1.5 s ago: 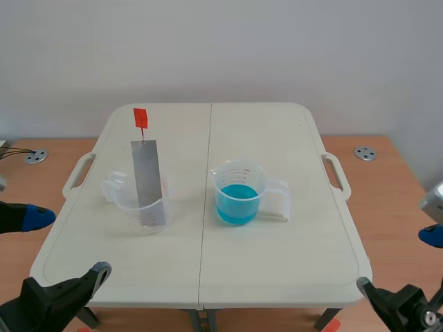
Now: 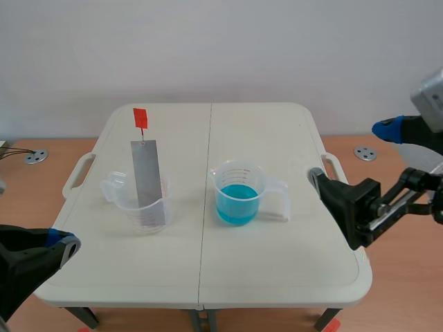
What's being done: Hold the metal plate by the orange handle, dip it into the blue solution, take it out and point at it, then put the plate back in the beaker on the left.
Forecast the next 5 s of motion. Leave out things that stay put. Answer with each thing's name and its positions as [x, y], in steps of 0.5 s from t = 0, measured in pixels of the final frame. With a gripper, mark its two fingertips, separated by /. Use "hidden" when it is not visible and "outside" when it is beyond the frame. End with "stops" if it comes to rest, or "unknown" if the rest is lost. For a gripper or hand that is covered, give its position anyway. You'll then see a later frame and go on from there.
metal plate with orange handle: [147, 174] [147, 174] [147, 174] [147, 174] [147, 174] [147, 174] [147, 174] [147, 174] [146, 173] [141, 169] [130, 170]
robot's left gripper: [73, 244]/[73, 244] outside outside outside outside outside outside stops
robot's right gripper: [323, 171]/[384, 132] [250, 153]/[303, 125] [194, 137]/[243, 117] [151, 126]/[200, 110] [130, 129]/[178, 115] [128, 126]/[171, 110] [127, 130]/[159, 115] [133, 122]/[151, 114] [144, 117]/[145, 117] [137, 112]/[137, 112] [125, 124]/[125, 124]

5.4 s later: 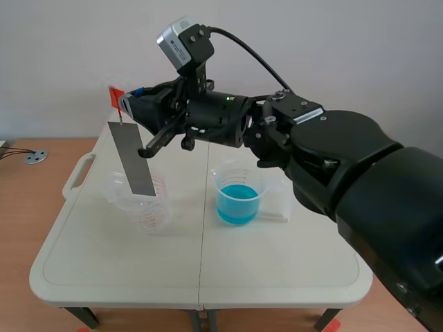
metal plate with orange handle: [132, 150] [141, 127] [150, 103] [204, 81] [258, 70] [252, 78] [253, 79] [249, 84] [248, 86] stops
robot's left gripper: outside outside outside outside outside [38, 199]/[38, 199] [135, 170]/[135, 170] [185, 158]/[185, 158] [216, 147]/[216, 147] [214, 136]/[214, 136] [214, 136]/[214, 136]
robot's right gripper: [128, 100]/[128, 99] [136, 72]/[136, 72] [158, 25]/[159, 25] outside outside [275, 3]/[276, 3] [275, 3]/[275, 3] [270, 9]/[270, 8] stops

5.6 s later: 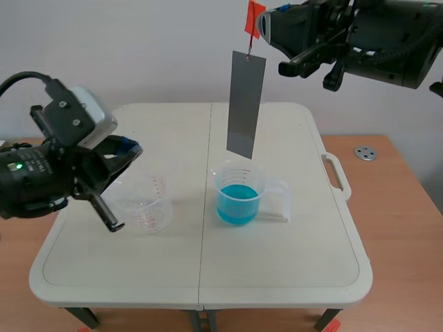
metal plate with orange handle: [246, 91] [249, 104] [249, 114] [248, 134] [242, 162] [243, 170] [246, 172] stops
robot's left gripper: [137, 150]/[137, 150] [37, 253]/[37, 253] outside outside stops
robot's right gripper: [267, 20]/[267, 20] [266, 39]/[266, 39] [267, 41]/[267, 41] [255, 82]/[255, 81] [250, 121]/[251, 121] [250, 135]/[250, 135] stops

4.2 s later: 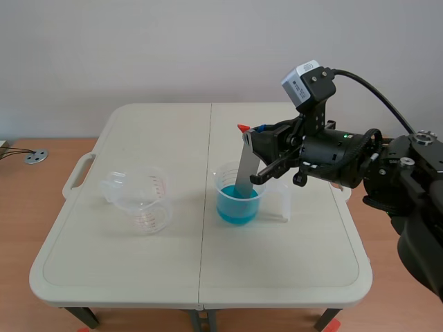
metal plate with orange handle: [246, 173] [246, 172] [242, 161] [231, 133] [220, 106] [221, 86] [224, 82] [227, 79] stops
robot's left gripper: outside outside outside outside outside [31, 232]/[31, 232] [95, 179]/[95, 179] [158, 155]/[158, 155] [178, 143]/[178, 143] [177, 144]/[177, 144] [103, 172]/[103, 172]
robot's right gripper: [250, 136]/[251, 136] [250, 135]/[251, 135] [250, 130]/[250, 130] [241, 86]/[242, 85] [231, 46]/[231, 46] outside stops

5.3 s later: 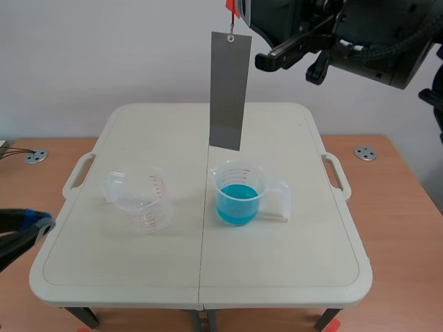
metal plate with orange handle: [229, 79] [187, 89] [155, 61] [126, 74] [123, 100] [134, 123] [126, 133] [133, 145] [136, 173] [140, 179] [140, 183]
robot's left gripper: [47, 224]/[47, 224] outside outside outside outside stops
robot's right gripper: outside [198, 3]/[199, 3] outside outside [116, 24]/[116, 24] [125, 59]/[126, 59] [115, 74]/[115, 74] [119, 88]/[119, 88] [125, 125]/[126, 125] [128, 133]/[128, 133] [134, 143]/[141, 138]

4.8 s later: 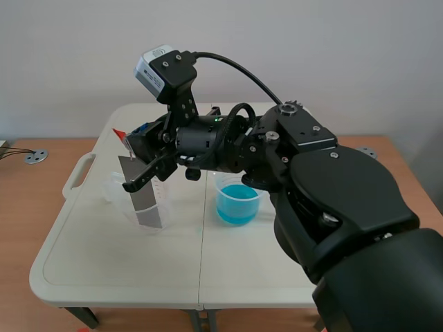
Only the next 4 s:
robot's left gripper: outside outside outside [1, 325]/outside [49, 194]/[97, 240] [53, 138]/[106, 180] [92, 138]/[146, 182] stops
robot's right gripper: [129, 140]/[134, 137] [131, 150]/[154, 134] [152, 136]/[200, 113] [193, 168]/[240, 137] [246, 189]/[298, 153] [282, 204]/[336, 166] stops

